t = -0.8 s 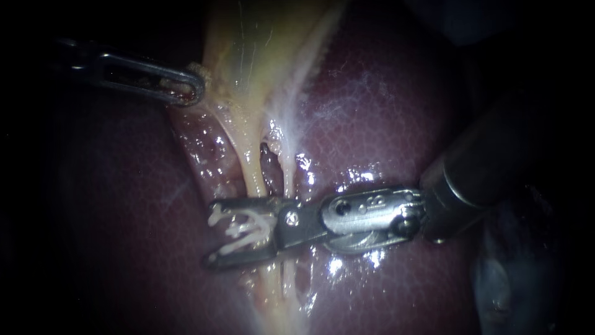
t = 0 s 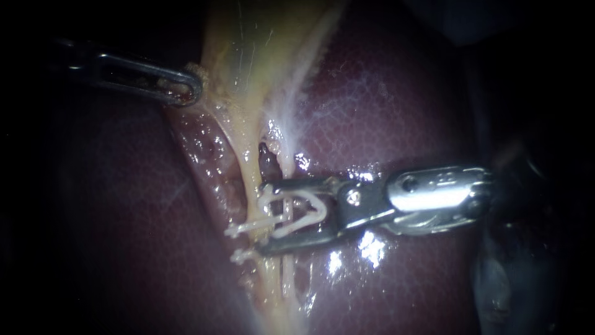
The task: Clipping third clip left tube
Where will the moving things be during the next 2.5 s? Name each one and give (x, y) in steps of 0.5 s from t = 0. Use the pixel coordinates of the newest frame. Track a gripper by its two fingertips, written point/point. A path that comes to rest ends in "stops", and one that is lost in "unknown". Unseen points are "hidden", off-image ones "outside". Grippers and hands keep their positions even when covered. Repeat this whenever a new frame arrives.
white surgical clip: (294, 209) (304, 191) (279, 191) (257, 190) (250, 180) (243, 170)
right gripper: (264, 186)/(258, 249) (278, 171)/(271, 225) (253, 174)/(246, 218) (228, 176)/(222, 213) (218, 171)/(214, 196) (208, 165)/(205, 180)

